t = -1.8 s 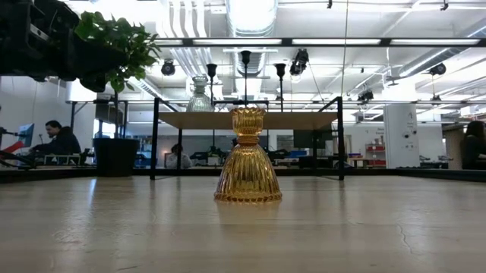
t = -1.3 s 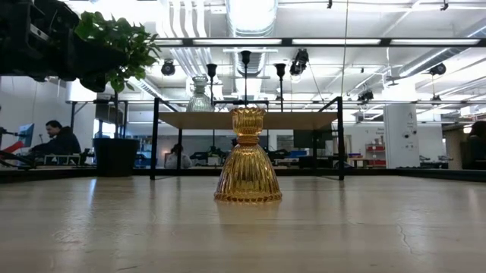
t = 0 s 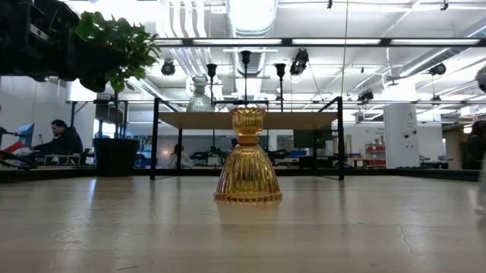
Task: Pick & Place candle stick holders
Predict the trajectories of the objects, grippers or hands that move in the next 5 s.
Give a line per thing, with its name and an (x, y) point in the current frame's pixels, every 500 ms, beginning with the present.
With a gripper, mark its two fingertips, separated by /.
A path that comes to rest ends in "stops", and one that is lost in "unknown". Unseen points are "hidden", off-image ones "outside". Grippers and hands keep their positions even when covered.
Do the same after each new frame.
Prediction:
clear glass candlestick holder: (484, 148) (420, 110) (355, 72) (321, 74) (287, 76) (253, 78) (251, 84) (248, 89) (247, 94) stops
robot's right gripper: outside (414, 99)/(407, 109) (340, 62)/(341, 71) (303, 68)/(308, 76) (271, 63)/(276, 69) (244, 71)/(249, 75) (239, 80)/(244, 83) (238, 86)/(244, 88) (239, 89)/(244, 91) (240, 93)/(245, 95) (238, 93)/(243, 96)

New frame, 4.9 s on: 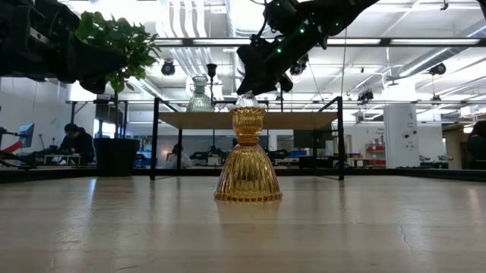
robot's right gripper: (238, 93)/(243, 95) (238, 93)/(244, 96) (237, 93)/(246, 97) (235, 91)/(247, 97) (236, 93)/(250, 99) (266, 88)/(280, 94) (318, 23)/(323, 45) outside/(410, 30) (466, 28)/(430, 72) (378, 101)/(364, 119) (302, 122)/(308, 137)

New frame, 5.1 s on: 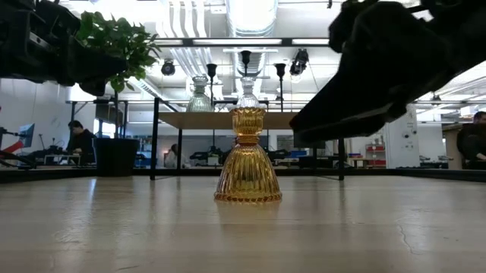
amber glass candlestick holder: (248, 156) (248, 156) (248, 156) (228, 154) (197, 151) (243, 149) (279, 109) (289, 85) (290, 78) (292, 84) (292, 91)
robot's left gripper: (126, 71)/(125, 70) (126, 72)/(125, 71) (126, 72)/(125, 71) (126, 72)/(125, 71) (126, 75)/(124, 74) (125, 77)/(124, 76) (125, 80)/(124, 79) (124, 84)/(123, 83) stops
robot's right gripper: (294, 126)/(300, 140) (268, 135)/(279, 148) (240, 121)/(252, 137) (238, 127)/(245, 139) (181, 142)/(190, 148) (221, 139)/(226, 142) (269, 98)/(275, 104) (278, 81)/(285, 86) (282, 69)/(288, 72) (284, 81)/(289, 84) (280, 95)/(285, 97)

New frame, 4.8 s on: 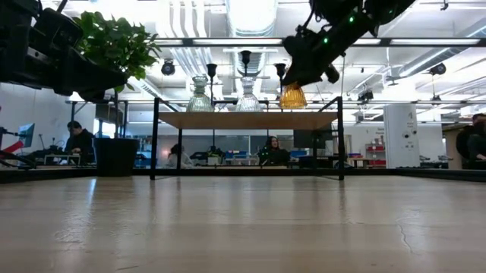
robot's right gripper: (283, 85)/(288, 87) (275, 98)/(281, 100) (280, 98)/(286, 100) (282, 99)/(287, 101) (281, 102)/(292, 106) (277, 100)/(291, 105) (276, 99)/(292, 105) (280, 91)/(297, 98) (302, 77)/(319, 88) (328, 35)/(340, 60) outside/(355, 30)

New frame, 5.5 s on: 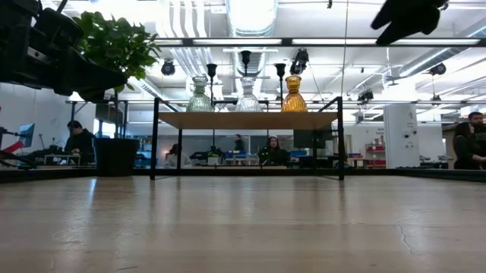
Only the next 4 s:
robot's right gripper: (372, 30)/(376, 48) (407, 35)/(406, 37) (427, 17)/(427, 17) (411, 53)/(411, 53) (401, 57)/(401, 57) (401, 57)/(401, 57) (400, 62)/(400, 62) stops

